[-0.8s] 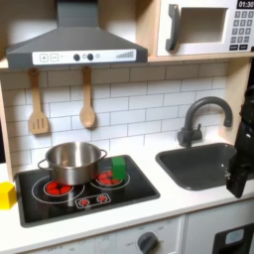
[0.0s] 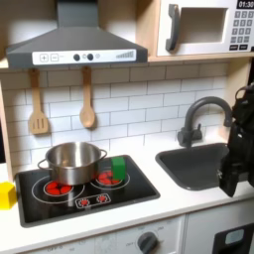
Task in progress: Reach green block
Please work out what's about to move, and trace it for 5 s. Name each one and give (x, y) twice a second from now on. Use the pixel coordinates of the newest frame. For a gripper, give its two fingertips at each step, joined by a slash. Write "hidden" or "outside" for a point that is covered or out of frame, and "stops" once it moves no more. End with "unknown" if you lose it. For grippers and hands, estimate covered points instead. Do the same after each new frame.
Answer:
gripper: (228, 192)/(252, 186) (215, 184)/(238, 179) (195, 179)/(218, 174) (181, 172)/(204, 168) (166, 166)/(189, 162) (155, 161)/(177, 158) (142, 159)/(163, 156) (130, 157)/(150, 153) (123, 156)/(143, 153) (117, 156)/(137, 152) (113, 158)/(132, 153)

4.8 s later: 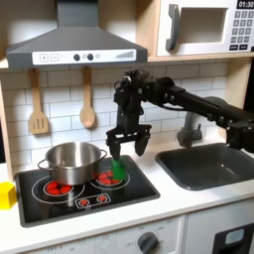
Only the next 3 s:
gripper: (115, 157)/(134, 153) (112, 159)/(131, 154) (110, 163)/(129, 158) (111, 165)/(130, 160) (109, 173)/(128, 168) (108, 176)/(126, 171) (107, 176)/(125, 171)

